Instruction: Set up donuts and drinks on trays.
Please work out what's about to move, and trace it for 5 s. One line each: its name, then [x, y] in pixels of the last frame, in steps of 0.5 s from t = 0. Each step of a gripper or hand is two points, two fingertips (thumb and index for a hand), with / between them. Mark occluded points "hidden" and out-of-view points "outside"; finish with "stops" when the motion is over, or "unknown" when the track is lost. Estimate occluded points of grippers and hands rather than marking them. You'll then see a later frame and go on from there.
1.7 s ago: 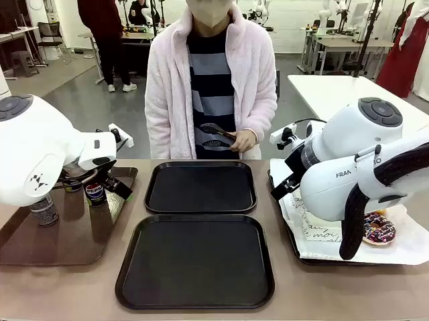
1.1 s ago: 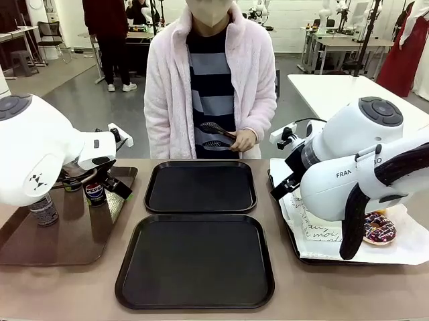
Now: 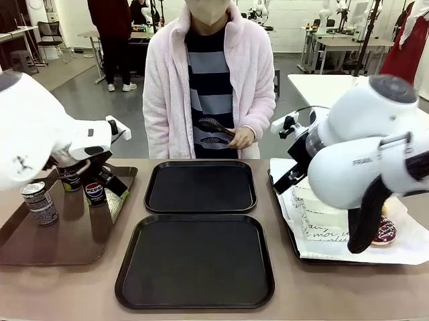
red glazed donut: hidden hidden hidden [349, 185] [349, 185] [349, 185] [349, 185] [349, 185] [348, 170] [348, 152] [332, 139]
metal tongs: [223, 133] [223, 133] [224, 133] [225, 133] [226, 133] [249, 138] [304, 148] [360, 158] [364, 155] [355, 147] [330, 142]
hand on the left: outside outside outside outside outside outside outside [167, 164]/[163, 171] [209, 162]/[209, 168] [261, 160]/[267, 165] [296, 178]/[292, 185]
hand on the right: [227, 130]/[228, 146] [228, 130]/[228, 146] [229, 130]/[227, 147] [230, 131]/[228, 147] [231, 131]/[229, 148] [253, 134]/[254, 149] [304, 140]/[314, 152] [356, 147]/[374, 155] [361, 144]/[377, 152] [354, 139]/[367, 148] [320, 136]/[333, 141]
robot's left gripper: [123, 196]/[102, 180] [85, 192]/[66, 172] [88, 186]/[68, 173] [19, 139]/[17, 159] outside outside outside outside outside outside outside
robot's right gripper: [302, 174]/[279, 190] [342, 170]/[319, 193] [345, 172]/[324, 181] [409, 181]/[411, 161] outside outside stops

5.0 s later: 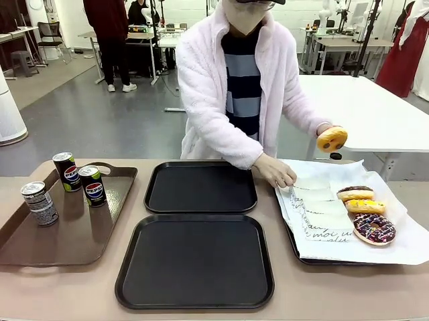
red glazed donut: [332, 139] [271, 139] [211, 139] [193, 152] [197, 160] [208, 172] [221, 184] [226, 189] stops
white paper box with script: [312, 189] [258, 176] [205, 164] [193, 162] [201, 168] [212, 179] [223, 190] [228, 195] stops
metal tongs: [330, 142] [287, 139] [243, 137] [229, 140] [261, 136] [262, 135] [253, 135] [244, 135] [239, 134] [247, 133] [261, 132]
hand on the left: [296, 178]/[292, 185] [243, 164]/[242, 173] [190, 150]/[191, 162] [178, 146]/[180, 158] [184, 155]/[187, 166] [179, 149]/[181, 159] [170, 139]/[172, 147] [161, 132]/[164, 141] [159, 130]/[161, 140] [179, 128]/[180, 137] [212, 125]/[211, 133]
hand on the right: [320, 136]/[333, 141] [285, 135]/[293, 141] [250, 135]/[253, 141] [235, 136]/[238, 142] [258, 134]/[260, 147] [257, 134]/[256, 148] [247, 135]/[246, 149] [238, 135]/[236, 148] [234, 133]/[233, 147] [242, 132]/[241, 146] [253, 131]/[254, 144]
robot's left gripper: outside outside [29, 174]/outside [44, 184]/[13, 179] [43, 181]/[11, 177] [42, 188]/[9, 187] [53, 186]/[20, 188] [57, 196]/[23, 196] [56, 203]/[22, 203] [49, 203]/[28, 203] [45, 204]/[31, 204]

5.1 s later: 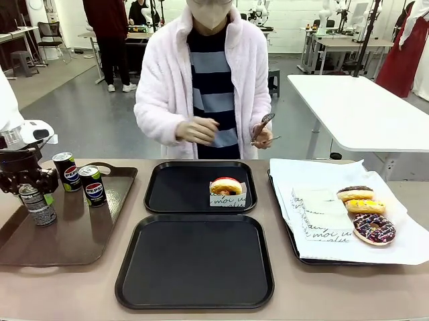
Pepsi can with white label text: [38, 204] [19, 187] [9, 172] [34, 170] [60, 169] [83, 168] [98, 168] [130, 165] [154, 168] [156, 173] [118, 172]
chocolate glazed donut: [356, 195] [356, 195] [356, 195] [356, 195] [356, 195] [355, 195] [333, 176] [260, 140] [219, 137] [220, 159] [229, 169]
white paper box with script: [314, 201] [308, 194] [296, 186] [258, 171] [219, 156] [189, 144] [193, 145] [199, 149] [208, 156] [220, 166] [227, 175]
metal tongs: [264, 132] [270, 131] [281, 132] [314, 140] [346, 148] [374, 156] [353, 152] [281, 133] [244, 122] [248, 121] [256, 121]
hand on the left: [219, 124]/[217, 132] [258, 154]/[257, 163] [282, 174]/[281, 185] [243, 159]/[244, 171] [205, 144]/[208, 157] [175, 132]/[179, 145] [179, 133]/[182, 146] [185, 137]/[188, 149] [194, 144]/[197, 156] [206, 157]/[209, 167] [194, 152]/[195, 161]
hand on the right: [255, 131]/[257, 144] [261, 130]/[262, 143] [273, 130]/[274, 143] [307, 136]/[314, 147] [341, 142]/[354, 151] [370, 148]/[388, 157] [356, 140]/[368, 148] [292, 125]/[298, 133] [256, 120]/[258, 129] [256, 121]/[258, 132] [256, 123]/[259, 135]
robot's left gripper: [39, 204]/[37, 204] [37, 186]/[15, 187] [6, 166]/outside [8, 169]/outside [46, 164]/[22, 163] [99, 167]/[76, 165] [101, 169]/[79, 166] [146, 161]/[127, 160] [171, 169]/[154, 167] [170, 173]/[153, 171] [97, 175]/[80, 173]

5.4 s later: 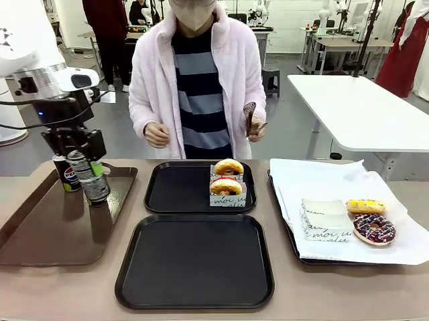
Pepsi can with white label text: [88, 175] [118, 178] [148, 180] [160, 182] stops
white paper box with script: [324, 213] [324, 213] [324, 213] [324, 213] [324, 213] [307, 201] [265, 171] [223, 141] [208, 134] [200, 132] [198, 132]
metal tongs: [253, 122] [252, 122] [250, 122] [260, 125] [278, 125] [285, 127] [280, 130] [276, 133] [310, 145] [353, 160] [376, 168]
hand on the left: [167, 132]/[168, 140] outside outside outside [245, 129]/[245, 138] [279, 143]/[282, 154] [243, 134]/[246, 146] [208, 126]/[209, 137] [194, 124]/[195, 134] [186, 123]/[187, 132] [184, 122]/[185, 132]
hand on the right: [251, 126]/[251, 138] [248, 125]/[248, 138] [245, 125]/[245, 138] [253, 126]/[254, 139] [269, 125]/[271, 138] [275, 125]/[280, 138] [272, 127]/[276, 140] [269, 129]/[272, 142] [301, 140]/[312, 150] [342, 152]/[363, 159] [368, 158]/[388, 164]
robot's left gripper: [100, 174]/[83, 171] [154, 171]/[137, 168] [169, 177]/[152, 174] [171, 183]/[150, 178] [174, 181]/[149, 176] [174, 177]/[147, 172] [148, 166]/[118, 159] [109, 173]/[78, 167] [110, 174]/[79, 168] [104, 166]/[73, 163] [110, 160]/[79, 159]

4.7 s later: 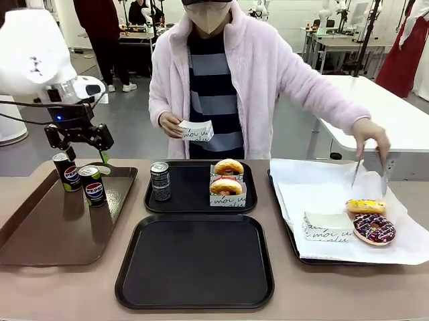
black and green Pepsi can: [92, 186] [92, 186] [92, 186] [92, 186] [92, 186] [92, 186] [92, 186] [88, 184] [77, 178] [67, 172] [54, 169]
yellow glazed donut: [365, 207] [363, 206] [345, 186] [276, 142] [217, 133] [192, 128] [207, 151] [225, 187] [226, 219] [228, 251] [229, 271]
white paper box with script: [196, 131] [198, 132] [199, 134] [197, 137] [196, 140] [195, 138] [209, 164] [224, 203] [226, 231] [229, 260] [230, 277]
metal tongs: [371, 167] [380, 169] [367, 160] [299, 133] [248, 124] [243, 117] [263, 121] [269, 128] [262, 130] [254, 131] [244, 132]
hand on the left: [182, 122]/[184, 131] [185, 122]/[186, 132] [185, 124]/[186, 135] [182, 125]/[184, 136] [180, 125]/[182, 136] [178, 125]/[180, 135] [190, 149]/[191, 162] [196, 169]/[197, 183] [180, 156]/[182, 167] [164, 144]/[167, 152] [151, 134]/[154, 142]
hand on the right: [359, 157]/[383, 162] [374, 159]/[392, 166] [366, 149]/[380, 154] [303, 129]/[311, 135] [253, 120]/[258, 126] [245, 120]/[245, 130] [260, 124]/[257, 137] [263, 127]/[261, 140] [256, 129]/[254, 142] [249, 131]/[247, 143] [240, 132]/[238, 144]
robot's left gripper: [106, 161]/[75, 159] [111, 160]/[80, 160] [111, 161]/[80, 160] [109, 165]/[78, 165] [109, 174]/[78, 174] [108, 179]/[78, 180] [107, 183]/[77, 184] [98, 187]/[88, 187] [97, 186]/[90, 186] [91, 171]/[70, 172] [67, 168]/[43, 169]

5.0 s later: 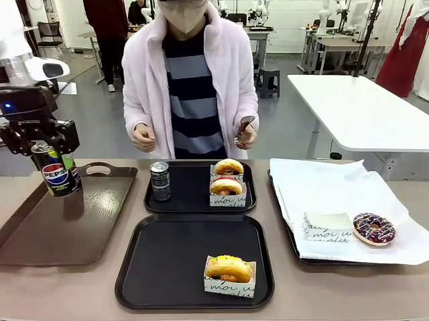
black and green Pepsi can: [54, 169] [44, 173] [43, 174] [72, 183] [115, 194] [145, 199] [158, 201] [163, 204] [166, 202] [173, 204] [176, 213]
dark donut with sprinkles: [374, 229] [374, 229] [374, 229] [374, 229] [374, 229] [374, 229] [374, 230] [375, 232] [318, 175] [241, 126] [215, 127]
white paper box with script: [328, 227] [328, 227] [328, 227] [328, 227] [319, 219] [228, 166] hidden hidden [196, 132] [202, 133] [216, 143]
metal tongs: [244, 132] [241, 128] [253, 128] [277, 127] [285, 127] [295, 143] [318, 165] [349, 189] [320, 160] [268, 125] [253, 112]
hand on the left: [151, 134]/[154, 142] [151, 134]/[153, 142] [182, 130]/[180, 137] [285, 196]/[278, 204] [305, 213]/[300, 223] outside outside outside outside outside outside
hand on the right: [240, 132]/[238, 144] [237, 130]/[236, 142] [248, 130]/[247, 142] [269, 125]/[267, 139] [276, 123]/[274, 138] [282, 134]/[289, 147] [307, 155]/[311, 166] [345, 181]/[336, 189] [314, 155]/[316, 165] [271, 125]/[277, 134] [264, 115]/[266, 125]
robot's left gripper: [67, 168]/[43, 169] [56, 172]/[31, 172] [57, 173]/[32, 173] [83, 183]/[61, 178] [127, 200]/[108, 189] [159, 205]/[141, 192] [173, 205]/[156, 193] [175, 211]/[158, 198] [175, 209]/[158, 197] [184, 205]/[168, 195] [188, 218]/[171, 210]

